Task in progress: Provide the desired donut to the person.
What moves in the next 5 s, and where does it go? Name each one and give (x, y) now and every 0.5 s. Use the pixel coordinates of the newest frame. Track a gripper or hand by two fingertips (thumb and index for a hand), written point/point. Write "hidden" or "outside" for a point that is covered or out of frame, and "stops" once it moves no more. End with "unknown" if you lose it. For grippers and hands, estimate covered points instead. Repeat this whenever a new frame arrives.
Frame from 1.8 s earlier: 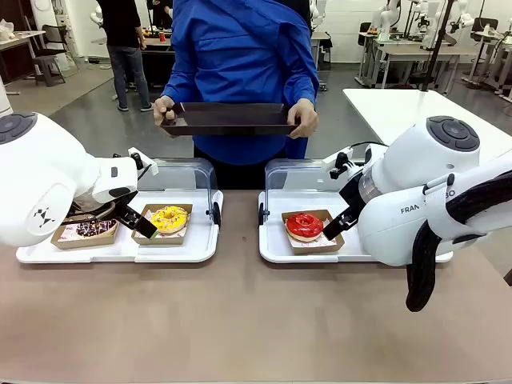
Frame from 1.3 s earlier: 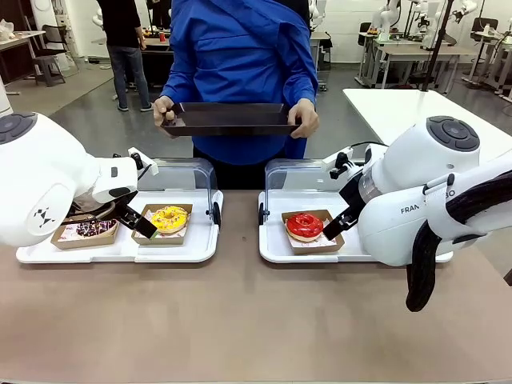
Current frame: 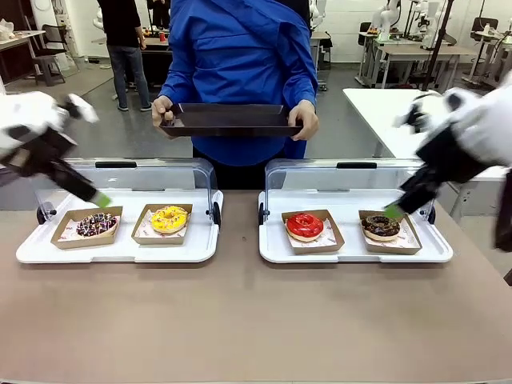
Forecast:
black serving tray: (231, 120) (231, 119) (231, 119) (229, 118) (227, 118) (226, 117) (245, 120) (258, 123) (250, 124) (241, 124) (234, 125)
hand on the left: (162, 111)/(170, 118) (162, 110)/(170, 117) (162, 111)/(169, 117) (161, 111)/(168, 118) (159, 114)/(167, 123) (157, 118)/(166, 133) (128, 135)/(115, 146) (105, 150)/(75, 157) stops
hand on the right: (292, 125)/(294, 138) (292, 124)/(294, 138) (291, 123)/(293, 137) (289, 122)/(290, 136) (288, 119)/(290, 134) (287, 114)/(291, 130) (304, 113)/(309, 131) (317, 112)/(322, 133) (311, 115)/(315, 135) (303, 115)/(307, 135) (296, 118)/(299, 138)
robot's left gripper: (108, 206)/(90, 188) outside outside outside outside outside outside outside outside outside (8, 239)/(27, 204)
robot's right gripper: (403, 192)/(387, 215) (467, 163)/(459, 188) (467, 147)/(457, 172) (463, 142)/(455, 169) stops

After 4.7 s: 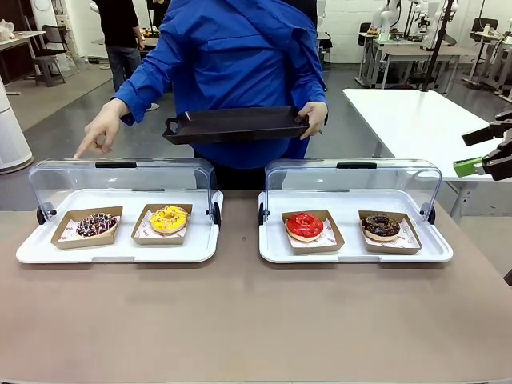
chocolate sprinkle donut in paper box: (89, 227) (89, 227) (89, 227) (89, 227) (89, 227) (89, 227) (87, 227) (83, 225) (78, 224) (62, 208) (42, 188)
hand on the left: (104, 151)/(75, 157) (103, 151)/(75, 157) (104, 151)/(75, 157) (105, 151)/(75, 157) (105, 151)/(75, 157) (105, 151)/(75, 157) (105, 151)/(75, 157) (104, 151)/(75, 157) (103, 151)/(75, 157) (120, 143)/(100, 150) (141, 132)/(131, 141)
robot's left gripper: outside (27, 245)/(43, 213) (48, 260)/(56, 230) (51, 262)/(58, 232) (54, 257)/(59, 228) (62, 250)/(63, 230) (64, 248)/(65, 233) (64, 245)/(64, 243) (57, 241)/(58, 241) (22, 212)/(23, 211) outside

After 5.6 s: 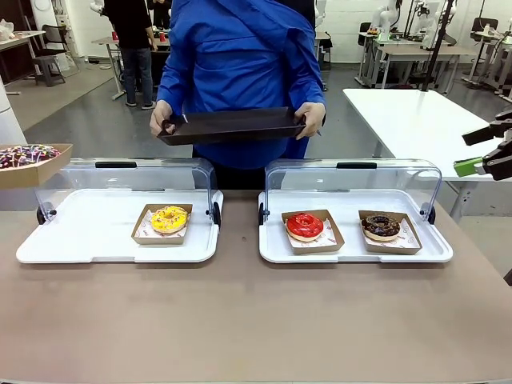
chocolate sprinkle donut in paper box: (18, 165) (18, 167) (18, 167) (18, 167) (18, 167) (18, 167) (18, 167) (56, 135) (170, 116) (196, 122) (198, 134)
black serving tray: (231, 126) (233, 126) (235, 129) (237, 134) (238, 139) (238, 142) (233, 144) (231, 145) (230, 144) stops
hand on the left: (166, 120)/(169, 131) (166, 119)/(170, 129) (167, 119)/(169, 130) (167, 120)/(168, 133) (168, 121)/(166, 136) (167, 122)/(165, 138) (162, 123)/(160, 139) (158, 126)/(158, 142) (157, 125)/(155, 141) (153, 124)/(153, 141) (152, 126)/(153, 142)
hand on the right: (296, 117)/(298, 138) (298, 116)/(300, 140) (300, 120)/(304, 142) (304, 126)/(309, 144) (307, 132)/(315, 147) (308, 135)/(316, 149) (302, 136)/(311, 150) (299, 136)/(309, 150) stops
robot's left gripper: outside outside outside outside outside outside outside (19, 147)/(19, 146) (140, 123)/(140, 122) (169, 131)/(169, 131) (170, 146)/(174, 137)

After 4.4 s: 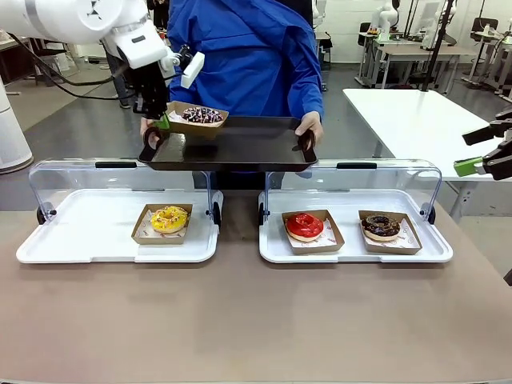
chocolate sprinkle donut in paper box: (196, 120) (198, 131) (195, 137) (193, 138) (191, 135) (195, 133) (200, 128) (202, 125) (203, 123) stops
black serving tray: (228, 143) (227, 144) (227, 145) (227, 145) (224, 142) (228, 140) (234, 134) (234, 132) (234, 131) stops
hand on the left: (153, 124)/(153, 141) (152, 125)/(153, 141) (153, 126)/(153, 143) (152, 126)/(152, 143) (152, 124)/(152, 140) (158, 121)/(157, 138) (165, 117)/(163, 134) (166, 116)/(163, 132) (166, 116)/(162, 130) stops
hand on the right: (298, 134)/(306, 148) (297, 134)/(306, 147) (296, 134)/(306, 148) (295, 134)/(306, 147) (294, 131)/(304, 145) (296, 130)/(306, 143) (299, 126)/(310, 139) (300, 128)/(310, 137) stops
robot's left gripper: (166, 127)/(166, 126) (170, 144)/(174, 136) (165, 151)/(172, 134) (159, 149)/(168, 130) (154, 151)/(166, 131) (154, 152)/(166, 132) (154, 152)/(166, 132) (154, 152)/(166, 132) (154, 152)/(166, 132) (154, 152)/(166, 132) (90, 140)/(98, 121)

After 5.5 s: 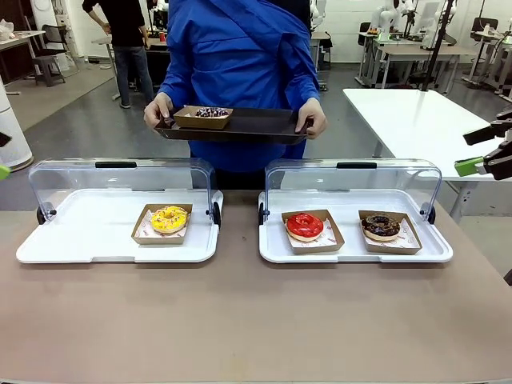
chocolate sprinkle donut in paper box: (203, 117) (204, 117) (203, 117) (203, 117) (202, 116) (220, 111) (222, 112) (223, 112) (224, 113) (219, 116) (218, 115)
black serving tray: (232, 126) (234, 124) (233, 124) (232, 124) (230, 123) (250, 119) (251, 119) (252, 119) (253, 119) (248, 122) (247, 121)
hand on the left: (166, 116)/(158, 126) (169, 118)/(160, 126) (171, 119)/(160, 125) (171, 120)/(161, 125) (170, 119)/(159, 124) (170, 119)/(166, 144) (171, 129)/(164, 149) (172, 139)/(162, 154) (173, 146)/(160, 158) stops
hand on the right: (298, 130)/(308, 133) (296, 128)/(307, 134) (293, 126)/(306, 135) (289, 124)/(303, 137) (292, 118)/(302, 135) (317, 117)/(322, 128) (318, 116)/(324, 127) (320, 116)/(325, 127) (319, 115)/(325, 126) (315, 117)/(321, 128) (314, 117)/(321, 128)
robot's left gripper: (6, 175)/(8, 144) outside outside outside outside outside outside outside outside (80, 173)/(83, 147) (116, 227)/(129, 206)

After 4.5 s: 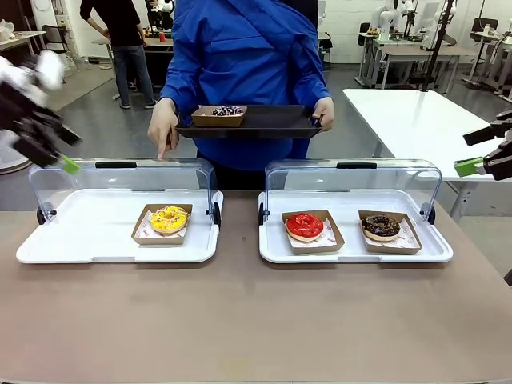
yellow donut in paper box: (163, 223) (163, 222) (163, 223) (163, 223) (163, 223) (163, 223) (164, 223) (164, 222) (166, 220) (168, 217) (138, 202)
robot's left gripper: (80, 173)/(83, 147) (116, 227)/(129, 206) (121, 231)/(137, 211) (126, 236)/(137, 213) (129, 242)/(138, 217) (129, 241)/(138, 217) (133, 243)/(142, 219) (139, 244)/(146, 226) (143, 241)/(145, 235) (145, 232)/(145, 232) (112, 226)/(112, 225)

